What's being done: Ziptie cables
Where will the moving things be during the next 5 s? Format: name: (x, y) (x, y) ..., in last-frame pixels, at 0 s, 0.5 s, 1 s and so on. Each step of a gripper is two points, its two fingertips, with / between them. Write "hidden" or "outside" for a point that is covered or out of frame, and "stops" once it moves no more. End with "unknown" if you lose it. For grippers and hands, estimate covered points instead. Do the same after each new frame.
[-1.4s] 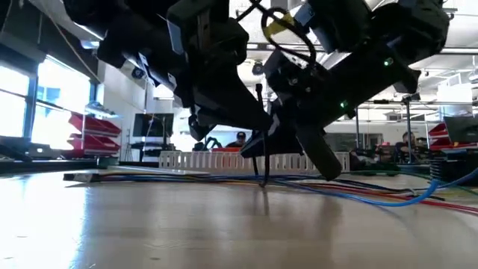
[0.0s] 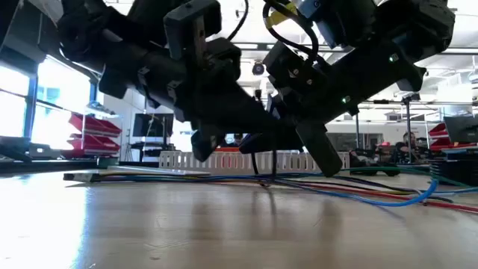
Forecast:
left gripper: (283, 129)/(280, 126) (282, 128)/(279, 125) (281, 128)/(278, 125) (280, 128)/(277, 125) (275, 129)/(272, 126) (270, 130)/(267, 127) (269, 129)/(267, 126) (270, 129)/(268, 126) (271, 128)/(269, 125) (271, 125)/(268, 122) (270, 122)/(268, 119)
right gripper: (241, 150)/(240, 147) (240, 148)/(240, 144) (239, 145)/(239, 142) (238, 143)/(238, 139) (237, 138)/(237, 134) (236, 133)/(237, 129) (242, 120)/(240, 110) (261, 105)/(255, 93) (272, 114)/(266, 108) (269, 136)/(265, 132) (266, 158)/(263, 156)

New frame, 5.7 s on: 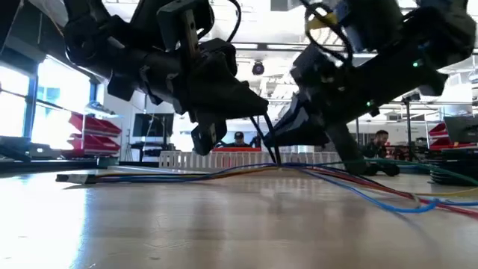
black zip tie: (264, 131) (264, 128) (264, 127) (263, 125) (262, 123) (261, 120) (259, 117) (256, 125) (260, 138) stops
bundle of multicolored cables: (267, 171) (267, 170) (267, 169) (267, 168) (267, 167) (267, 165) (267, 161) (266, 168) (268, 180) stops
left gripper: (267, 107)/(265, 104) (266, 103)/(264, 100) (266, 102)/(264, 99) (266, 102)/(264, 98) (266, 101)/(264, 97) (265, 101)/(263, 98) (263, 102)/(260, 98) (258, 123)/(253, 121) (263, 123)/(260, 120) stops
right gripper: (266, 145)/(264, 141) (261, 137)/(259, 133) (256, 129)/(254, 125) (255, 125)/(253, 120) (253, 120)/(252, 116) (251, 115)/(251, 111) (249, 111)/(248, 107) (248, 111)/(247, 106) (254, 119)/(253, 115) (252, 128)/(250, 120) (245, 124)/(245, 117)

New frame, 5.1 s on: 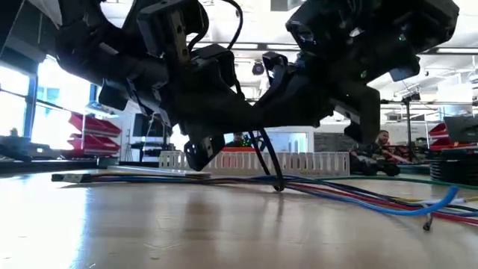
black zip tie: (261, 140) (261, 138) (256, 143) (265, 150) (269, 170) (269, 188) (262, 189) (256, 189) (246, 186) (261, 167) (283, 156)
left gripper: (264, 121)/(261, 118) (263, 120)/(261, 114) (254, 120)/(254, 135) (259, 126)/(257, 137) (264, 105)/(248, 118) (262, 74)/(238, 88) (229, 36)/(219, 39) (153, 30)/(145, 30) (122, 11)/(114, 13) outside outside
right gripper: (243, 123)/(243, 117) (240, 93)/(237, 87) (242, 98)/(239, 91) (250, 87)/(248, 81) (294, 102)/(278, 97) (331, 114)/(299, 110) (289, 112)/(257, 102) (201, 205)/(188, 176) (182, 187)/(176, 181) (219, 121)/(215, 115) (279, 98)/(275, 91)

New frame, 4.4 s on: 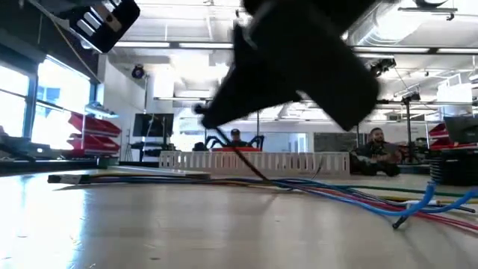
black zip tie: (257, 169) (279, 158) (294, 149) (290, 145) (289, 143) (288, 143) (287, 143) (287, 145) (284, 142) (279, 137) (273, 134)
left gripper: outside outside (296, 88)/(286, 102) (303, 97)/(295, 109) (308, 107)/(302, 115) (305, 107)/(301, 113) (302, 116)/(298, 122) (302, 117)/(298, 123) (292, 119)/(288, 123) (278, 120)/(274, 123) (267, 121)/(263, 123)
right gripper: (207, 126)/(203, 120) (267, 103)/(263, 96) (312, 84)/(307, 76) (302, 79)/(297, 72) (301, 76)/(296, 70) (317, 99)/(309, 94) (322, 143)/(311, 138) (278, 171)/(265, 164) (267, 160)/(258, 154) (264, 140)/(260, 135) (260, 125)/(258, 120)

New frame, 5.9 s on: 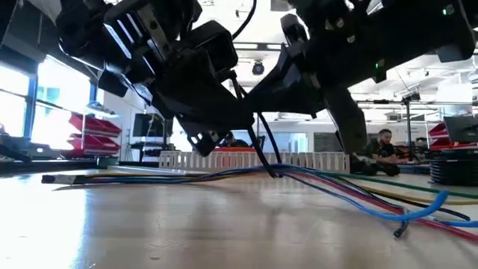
black zip tie: (259, 133) (260, 134) (260, 134) (254, 118) (250, 111) (247, 109) (246, 112) (248, 137) (251, 166) (252, 167) (255, 164)
bundle of multicolored cables: (267, 175) (267, 176) (267, 176) (266, 167) (265, 162) (265, 162) (264, 165) (264, 178) (264, 191) stops
left gripper: (253, 120)/(249, 123) (254, 120)/(249, 123) (255, 119)/(252, 123) (247, 105)/(243, 110) (242, 101)/(238, 105) (240, 103)/(235, 106) (239, 107)/(234, 110) (240, 111)/(235, 114) (239, 113)/(235, 116) (243, 118)/(238, 122) (247, 120)/(242, 124)
right gripper: (244, 108)/(243, 103) (246, 110)/(244, 105) (243, 102)/(241, 96) (236, 88)/(234, 82) (232, 78)/(230, 72) (229, 71)/(227, 64) (227, 70)/(225, 63) (232, 88)/(228, 74) (267, 107)/(261, 90) (329, 145)/(321, 133) (309, 186)/(294, 176)

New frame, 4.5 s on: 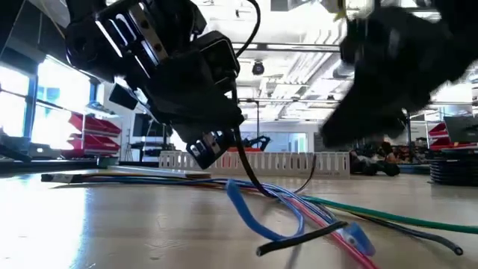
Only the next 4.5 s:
black zip tie: (252, 167) (255, 164) (260, 153) (248, 120) (246, 140) (247, 132) stops
bundle of multicolored cables: (264, 191) (264, 191) (266, 184) (260, 167) (261, 185) (260, 178) stops
left gripper: (243, 118)/(238, 122) (247, 120)/(242, 124) (243, 117)/(238, 121) (238, 105)/(232, 108) stops
right gripper: (329, 145)/(321, 133) (309, 186)/(294, 176) (292, 171)/(288, 166) (260, 122)/(257, 117) (255, 153)/(252, 149) (255, 134)/(252, 130) (257, 128)/(253, 123) (259, 135)/(256, 130) stops

